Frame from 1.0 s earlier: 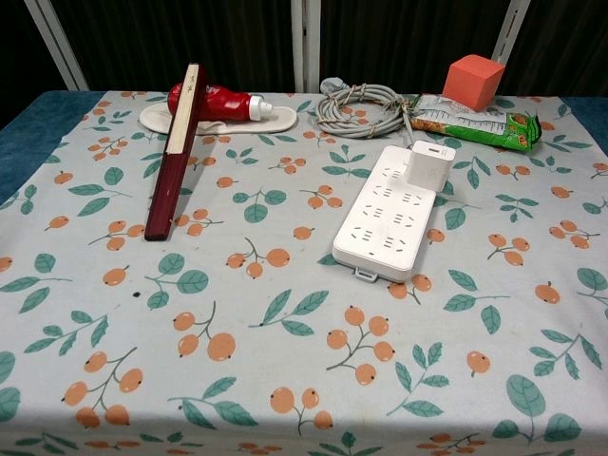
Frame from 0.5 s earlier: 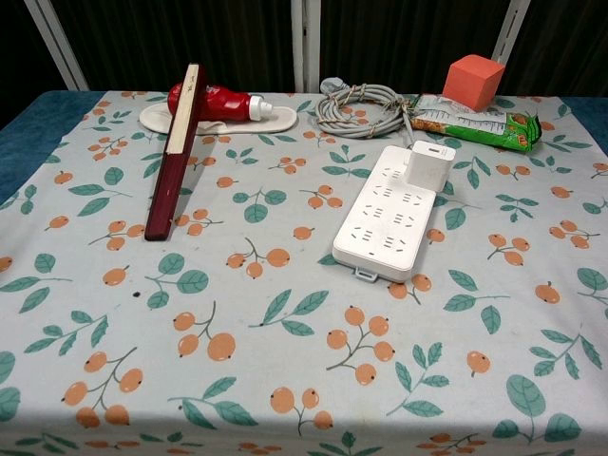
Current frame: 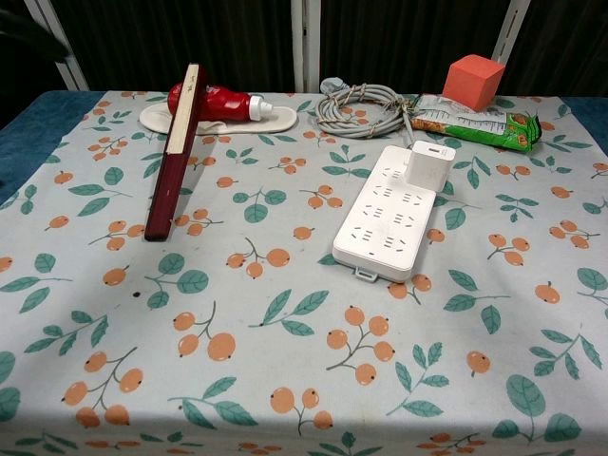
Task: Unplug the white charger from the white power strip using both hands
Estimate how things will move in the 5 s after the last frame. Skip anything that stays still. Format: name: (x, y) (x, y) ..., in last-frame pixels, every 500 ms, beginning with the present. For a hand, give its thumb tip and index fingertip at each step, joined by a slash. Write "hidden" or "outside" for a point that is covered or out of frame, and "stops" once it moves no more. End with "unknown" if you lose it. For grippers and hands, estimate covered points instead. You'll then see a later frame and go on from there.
white charger: (429, 165) (429, 165) (429, 165) (429, 165) (429, 165) (429, 166) (430, 166) (433, 166) (436, 162) (440, 153) (459, 143)
left robot hand: (0, 123)/(67, 57) (275, 270)/(373, 177) (328, 305)/(408, 237) (331, 304)/(408, 235) (330, 301)/(405, 232) (330, 302)/(403, 233) (329, 302)/(401, 231) (330, 303)/(400, 231) (331, 300)/(401, 229) (330, 300)/(399, 229) (316, 269)/(387, 193)
right robot hand: outside (484, 125)/(420, 48) (450, 155)/(395, 93) (438, 174)/(390, 126) (431, 175)/(395, 150) (427, 176)/(402, 164) (427, 176)/(405, 165) (430, 176)/(408, 164) (434, 173)/(410, 161) (437, 162)/(413, 149) (456, 149)/(430, 134)

